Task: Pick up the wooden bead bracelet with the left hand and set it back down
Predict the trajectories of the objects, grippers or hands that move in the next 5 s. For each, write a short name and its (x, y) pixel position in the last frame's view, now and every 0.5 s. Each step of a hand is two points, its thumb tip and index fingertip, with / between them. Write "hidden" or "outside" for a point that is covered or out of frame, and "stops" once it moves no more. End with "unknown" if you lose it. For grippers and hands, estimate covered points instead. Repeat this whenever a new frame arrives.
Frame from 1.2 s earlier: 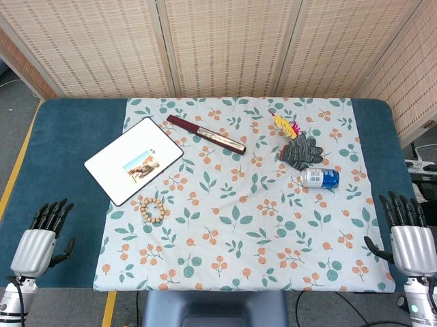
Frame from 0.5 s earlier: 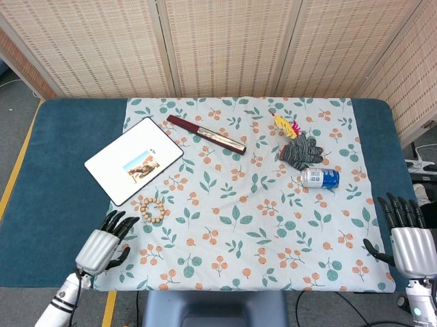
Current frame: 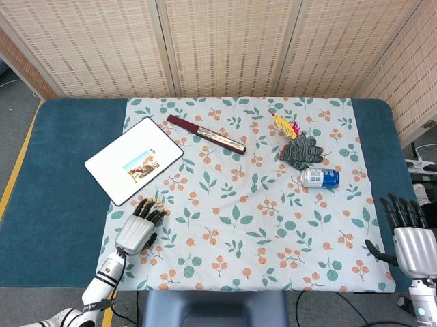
wooden bead bracelet: (152, 210) (152, 211) (145, 208) (123, 193) (99, 179) (105, 172) (122, 169) (121, 179) (126, 181) (129, 181) (131, 181)
left robot hand: (155, 234)/(166, 213) (152, 228)/(158, 215) (150, 220)/(153, 211) (133, 194)/(134, 186) (104, 176)/(105, 177) (106, 169)/(109, 176) (122, 164)/(130, 172) (114, 172)/(129, 182) (120, 175)/(132, 184) (123, 176)/(135, 184) (126, 174)/(139, 183)
right robot hand: (366, 240)/(381, 198) (365, 242)/(380, 199) (364, 244)/(379, 201) (364, 244)/(379, 201) (362, 245)/(375, 202) (359, 247)/(371, 203) stops

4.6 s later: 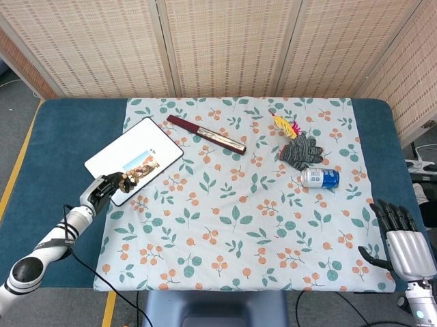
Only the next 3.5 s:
wooden bead bracelet: (129, 181) (131, 181) (128, 178) (131, 183) (131, 185) (136, 196) (150, 215) (164, 232)
left robot hand: (124, 176)/(136, 184) (126, 174)/(139, 183) (126, 172)/(137, 183) (125, 177)/(137, 184) (126, 178)/(137, 187) (128, 201)/(140, 201) (138, 221)/(151, 208) (151, 228)/(162, 208)

